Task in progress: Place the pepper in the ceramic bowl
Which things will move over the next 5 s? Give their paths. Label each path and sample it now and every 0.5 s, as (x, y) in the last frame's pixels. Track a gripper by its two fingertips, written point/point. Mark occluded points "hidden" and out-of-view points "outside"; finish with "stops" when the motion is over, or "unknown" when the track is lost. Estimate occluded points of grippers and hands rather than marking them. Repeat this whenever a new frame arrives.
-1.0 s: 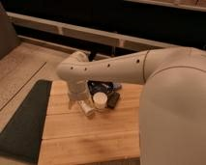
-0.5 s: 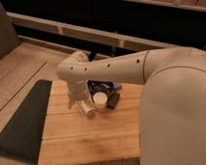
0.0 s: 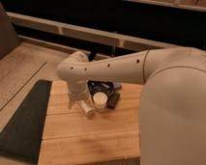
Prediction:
robot's right gripper: (72, 109)/(92, 106) (72, 109)/(92, 106) (73, 107)/(92, 105) (71, 99)/(90, 94) (71, 93)/(89, 87) (79, 85)/(96, 80) (79, 81)/(94, 75) (80, 81)/(94, 75) (75, 84)/(89, 77) (66, 85)/(78, 78) (66, 86)/(77, 78)

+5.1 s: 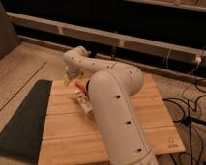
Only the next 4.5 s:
red pepper: (81, 87) (81, 87) (78, 87) (79, 88) (76, 86) (75, 78) (77, 73) (87, 76) (96, 81) (101, 85)
robot's right gripper: (67, 86)/(79, 78) (68, 90)/(79, 83) (69, 89)/(79, 81) (74, 90)/(77, 87) (74, 83)/(75, 82) (70, 74)/(71, 73) (74, 70)/(75, 69) (88, 74)/(89, 73) (95, 78)/(96, 77) (96, 84)/(106, 81)

